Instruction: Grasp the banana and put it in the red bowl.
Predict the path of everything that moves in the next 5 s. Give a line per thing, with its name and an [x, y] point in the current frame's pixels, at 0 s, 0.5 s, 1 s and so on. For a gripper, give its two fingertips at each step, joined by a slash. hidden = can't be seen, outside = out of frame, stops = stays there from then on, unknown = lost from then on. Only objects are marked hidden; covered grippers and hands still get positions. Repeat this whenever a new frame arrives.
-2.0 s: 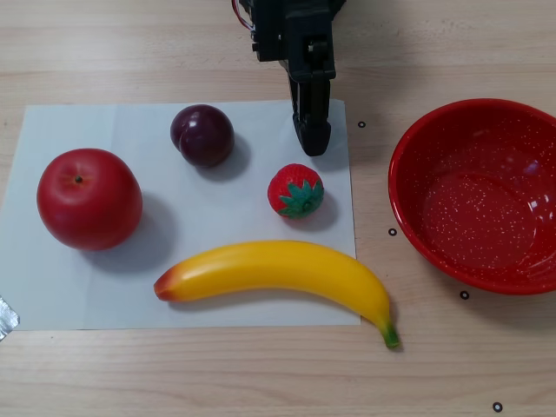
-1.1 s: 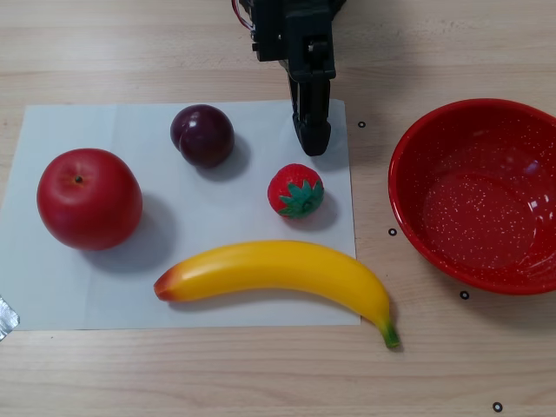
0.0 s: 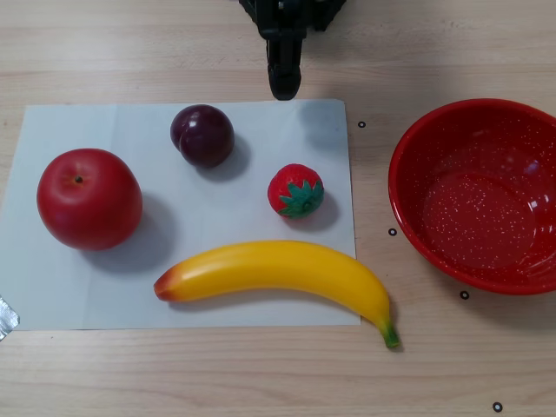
yellow banana: [281, 273] [281, 273] [281, 273] [281, 273] [281, 273] [281, 273] [281, 273] [284, 282] [282, 265] [285, 202] [311, 139]
red strawberry: [295, 191] [295, 191] [295, 191] [295, 191] [295, 190] [295, 189] [295, 176] stops
black gripper: [284, 93]/[285, 97] [263, 89]/[262, 93] [261, 142]/[261, 170] [260, 196]/[259, 247] [270, 224]/[273, 300] [289, 235]/[299, 336] [286, 239]/[291, 332] [285, 247]/[288, 315] [283, 232]/[285, 297] [287, 171]/[289, 233] [310, 111]/[321, 170]

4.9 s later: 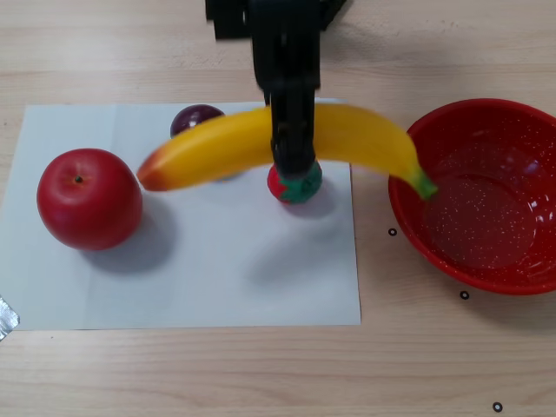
yellow banana: [288, 142] [406, 131] [487, 138] [499, 166] [489, 186] [503, 199] [500, 193] [498, 197] stops
black gripper: [291, 113]/[295, 173] [387, 101]/[426, 156] [455, 113]/[517, 160] [467, 147]/[534, 181] [450, 141]/[526, 174] [476, 124]/[490, 130] [410, 118]/[417, 123] [360, 140]/[367, 146] [345, 145]/[350, 151] [335, 155]/[339, 162] [325, 154]/[327, 159]

